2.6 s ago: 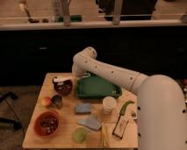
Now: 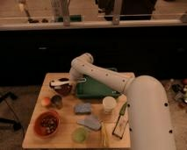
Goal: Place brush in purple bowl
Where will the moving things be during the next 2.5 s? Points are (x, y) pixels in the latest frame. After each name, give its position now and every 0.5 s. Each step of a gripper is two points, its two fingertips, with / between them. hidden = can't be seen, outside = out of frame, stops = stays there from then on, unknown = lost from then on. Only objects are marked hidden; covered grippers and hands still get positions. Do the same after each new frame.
white dish brush: (67, 83) (66, 83) (66, 81) (62, 82) (61, 83) (60, 84)
robot's right gripper: (69, 84)/(69, 81) (69, 85)/(68, 81) (68, 82)/(68, 81) (66, 82)/(65, 81) (61, 84)/(61, 82) (63, 89)/(61, 79)

